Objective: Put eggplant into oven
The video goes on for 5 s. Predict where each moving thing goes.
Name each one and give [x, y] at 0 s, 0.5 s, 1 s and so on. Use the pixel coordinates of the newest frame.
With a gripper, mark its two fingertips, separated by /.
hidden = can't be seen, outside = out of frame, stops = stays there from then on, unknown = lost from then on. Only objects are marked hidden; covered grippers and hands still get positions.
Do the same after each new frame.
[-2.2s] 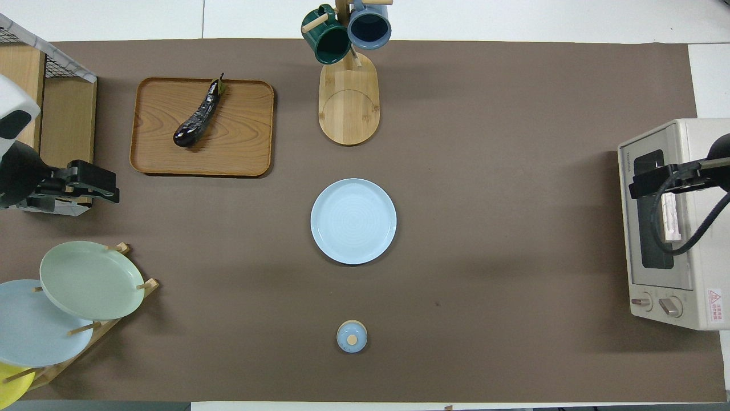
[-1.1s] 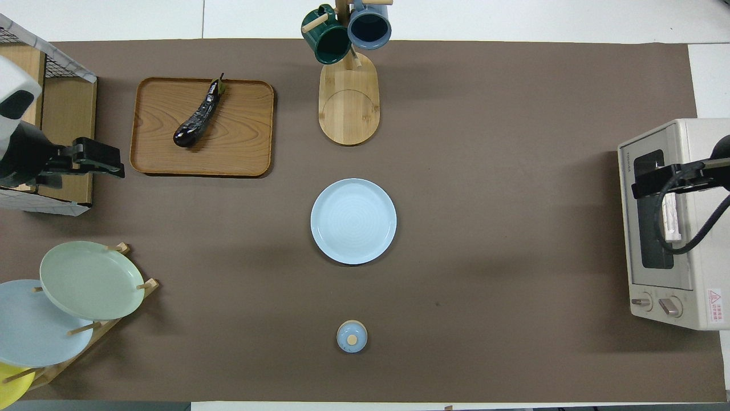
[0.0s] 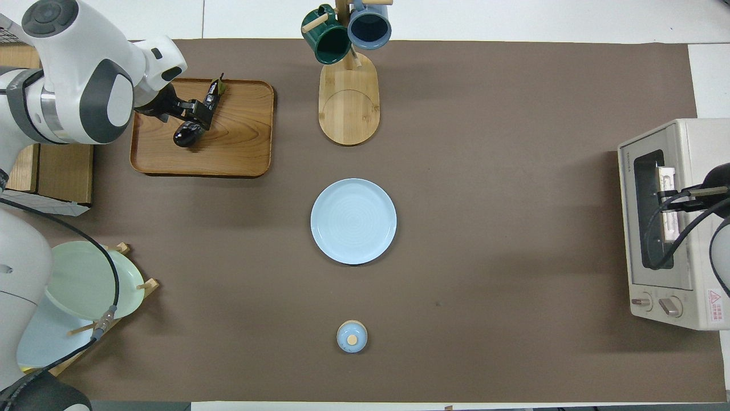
dark purple eggplant: [200, 114] [200, 114] [200, 114] [201, 116] [199, 119] [198, 122] [269, 165] [336, 206] [351, 221] stops
toaster oven door: [654, 209] [654, 209] [654, 209] [654, 209] [651, 209] [648, 209] [625, 210] [605, 212] [597, 213] [593, 214] [591, 215]
robot's left gripper: [204, 122]/[166, 116] [211, 124]/[174, 113] [213, 130]/[178, 119] [211, 130]/[193, 124] [207, 124]/[191, 119] [202, 131]/[182, 129] [286, 173]/[266, 174] [354, 220]/[335, 220] [364, 229]/[347, 230] [363, 225]/[344, 226] [341, 194]/[298, 197]
robot's right gripper: [665, 206]/[665, 206] [673, 213]/[672, 213] [669, 214]/[669, 214] [671, 214]/[671, 214] [673, 217]/[672, 217] [663, 216]/[663, 216] [604, 206]/[604, 206] [565, 202]/[565, 202] [555, 204]/[555, 204] [547, 207]/[547, 207] [536, 210]/[536, 210]

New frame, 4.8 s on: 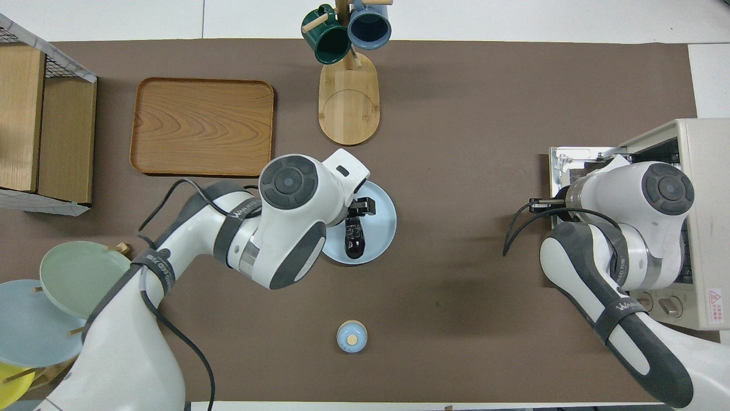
dark purple eggplant: [351, 219] [351, 219] [351, 219] [351, 219] [351, 219] [351, 219] [358, 228] [387, 226] [469, 196] [550, 199] hidden
light blue plate: [354, 220] [354, 220] [354, 220] [354, 220] [354, 220] [354, 220] [359, 226] [388, 223] [470, 199] [553, 204] hidden
robot's left gripper: [361, 209]/[320, 212] [286, 166]/[239, 169] [191, 149]/[139, 154] [152, 174]/[96, 178] [145, 185]/[86, 189] [137, 189]/[77, 193] [137, 202]/[76, 205] [134, 200]/[73, 204] [127, 199]/[65, 203] stops
robot's right gripper: [541, 210]/[541, 210] [492, 205]/[487, 204] [391, 194]/[381, 195] [309, 214]/[299, 215] [320, 224]/[309, 226] [323, 234]/[310, 237] [321, 238]/[319, 238] [349, 237]/[348, 237] [416, 202]/[415, 202] [519, 203]/[518, 203] [589, 205]/[588, 205]

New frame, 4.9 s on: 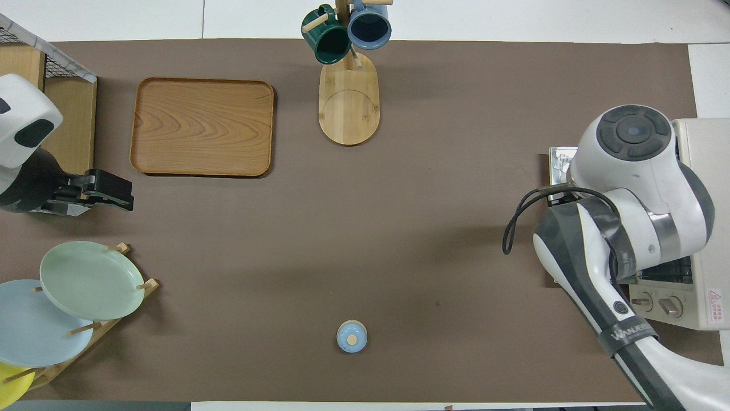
robot's left gripper: [126, 201]/[64, 206] [124, 201]/[63, 206] [124, 201]/[62, 206] [123, 200]/[62, 206] [116, 193]/[54, 199] [111, 188]/[49, 195] [110, 195]/[48, 203] stops
robot's right gripper: [581, 204]/[580, 204] [602, 211]/[601, 212] [602, 216]/[601, 216] [612, 219]/[610, 219] [616, 221]/[605, 223] [591, 203]/[587, 203] [546, 187]/[546, 187] [528, 199]/[528, 199] [529, 206]/[529, 206] [546, 203]/[545, 204] [550, 203]/[550, 203]

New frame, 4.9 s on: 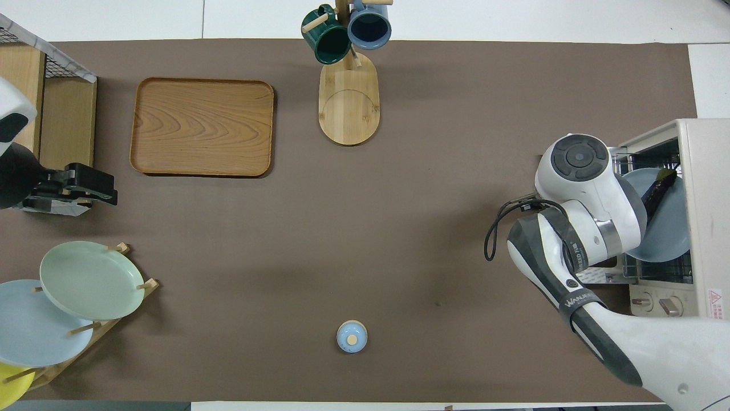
light blue plate: [654, 215] [662, 215] [672, 214] [682, 213] stops
toaster oven door: [591, 215] [609, 211] [627, 210] [645, 209] [654, 209] stops
robot's right gripper: [547, 203]/[547, 204] [579, 197]/[579, 197] [668, 191]/[667, 191] [672, 192]/[671, 192] [677, 183]/[676, 183] [661, 181]/[642, 184] [699, 175]/[639, 183] [700, 175]/[640, 184] [712, 176]/[650, 183] [715, 176]/[653, 183] [723, 179]/[660, 186]

